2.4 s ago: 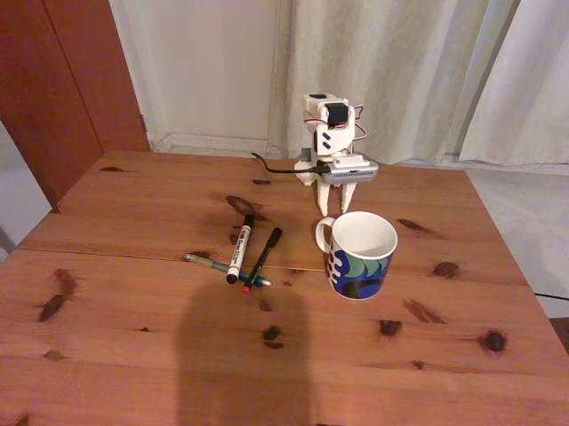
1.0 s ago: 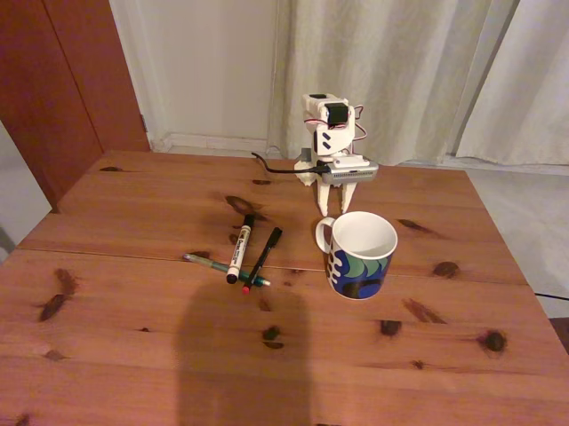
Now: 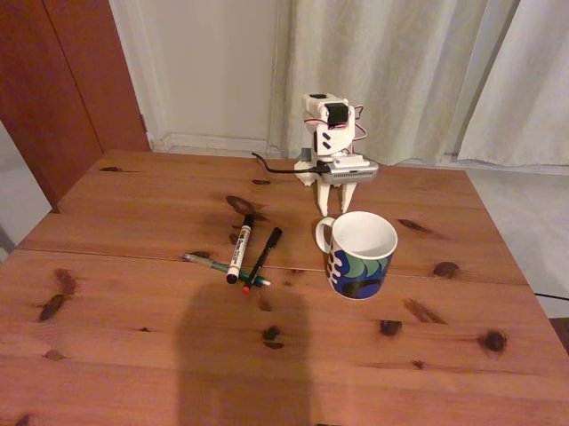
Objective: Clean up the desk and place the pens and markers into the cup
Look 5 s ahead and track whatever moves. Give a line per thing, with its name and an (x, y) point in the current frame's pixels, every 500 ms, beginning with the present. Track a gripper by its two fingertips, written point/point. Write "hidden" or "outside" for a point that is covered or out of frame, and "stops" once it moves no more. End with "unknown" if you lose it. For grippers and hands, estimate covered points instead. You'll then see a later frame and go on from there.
black pen with red end: (262, 260) (262, 260) (262, 260) (262, 260) (262, 260) (262, 260) (269, 259) (276, 259) (270, 256) (273, 256) (280, 261)
gripper: (338, 214)/(327, 215) (338, 212)/(327, 212) (334, 208)/(322, 208) (304, 234)/(291, 231) (284, 252)/(271, 249) (276, 255)/(264, 252) (277, 256)/(265, 253) (276, 255)/(276, 255) (277, 250)/(277, 250) (281, 240)/(281, 240) (285, 254)/(278, 253)

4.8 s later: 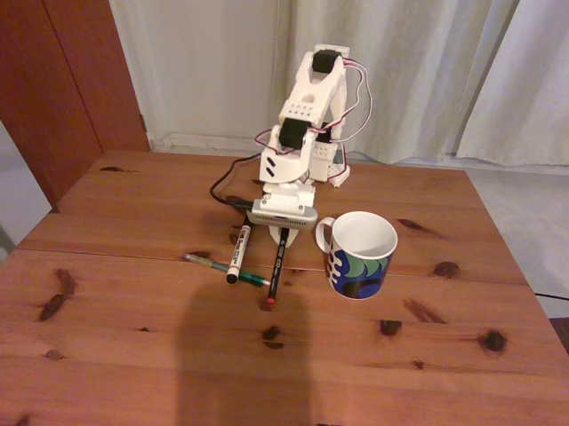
black pen with red end: (279, 260) (281, 262) (284, 261) (282, 240) (281, 218) (318, 209) (355, 199) (381, 203) (366, 247) (360, 263) (360, 263)
gripper: (284, 249)/(282, 248) (285, 255)/(277, 253) (286, 254)/(283, 253) (281, 254)/(279, 254) (292, 224)/(288, 224) (328, 193)/(324, 193) (382, 187)/(378, 187) (383, 212)/(380, 212) (378, 221)/(362, 224) (309, 239)/(293, 237) (250, 270)/(237, 265)

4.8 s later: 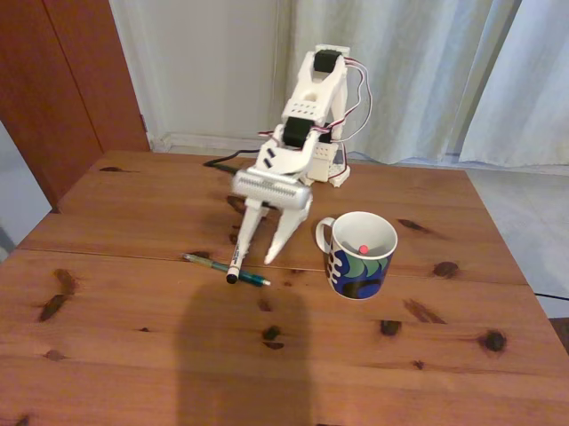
white marker with black cap: (240, 248) (240, 248) (240, 248) (240, 248) (243, 248) (237, 253) (242, 239) (332, 206) (358, 189) (351, 201) (360, 259)
gripper: (264, 266)/(249, 262) (252, 263)/(239, 259) (246, 253)/(233, 249) (246, 243)/(234, 240) (246, 241)/(237, 239) (244, 245)/(239, 243) (248, 258)/(242, 256) (336, 234)/(329, 234) (362, 214)/(355, 215) (355, 222)/(349, 223) (344, 220)/(325, 221)

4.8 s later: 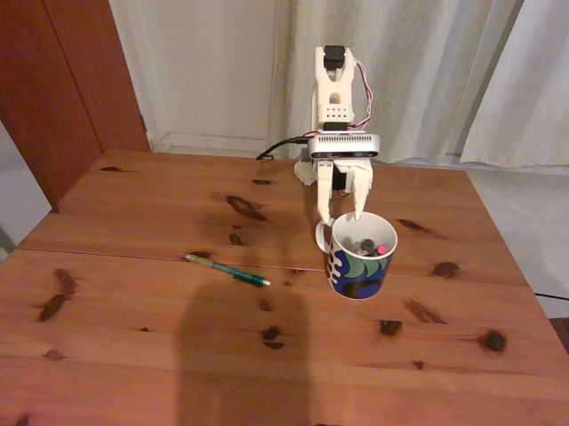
green translucent pen: (227, 270) (227, 270) (227, 270) (227, 270) (227, 270) (227, 270) (227, 270) (227, 270) (227, 272) (235, 266) (262, 234)
gripper: (355, 223)/(337, 224) (302, 241)/(284, 239) (254, 264)/(237, 260) (237, 249)/(222, 248) (242, 225)/(227, 227) (231, 238)/(216, 242) (228, 248)/(212, 250) (222, 261)/(207, 263) (223, 261)/(220, 262) (224, 258)/(221, 258) (259, 233)/(256, 232)

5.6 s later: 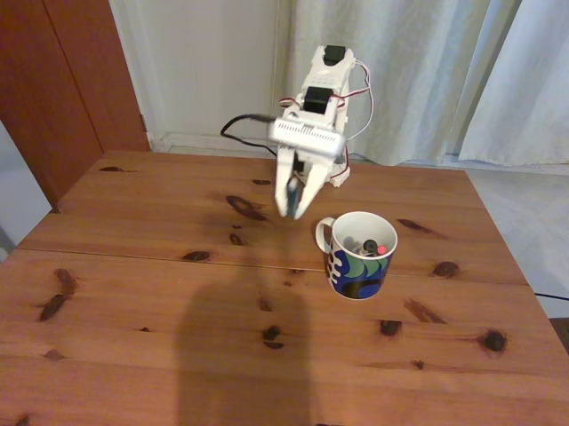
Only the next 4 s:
green translucent pen: (293, 197) (313, 215) (333, 234) (353, 252) (355, 258) stops
gripper: (292, 220)/(288, 219) (359, 187)/(355, 187) (366, 213)/(362, 214) (364, 217)/(349, 218) (341, 210)/(340, 210) (328, 208)/(328, 208) (321, 218)/(321, 218) (321, 213)/(321, 213) (321, 213)/(321, 213)

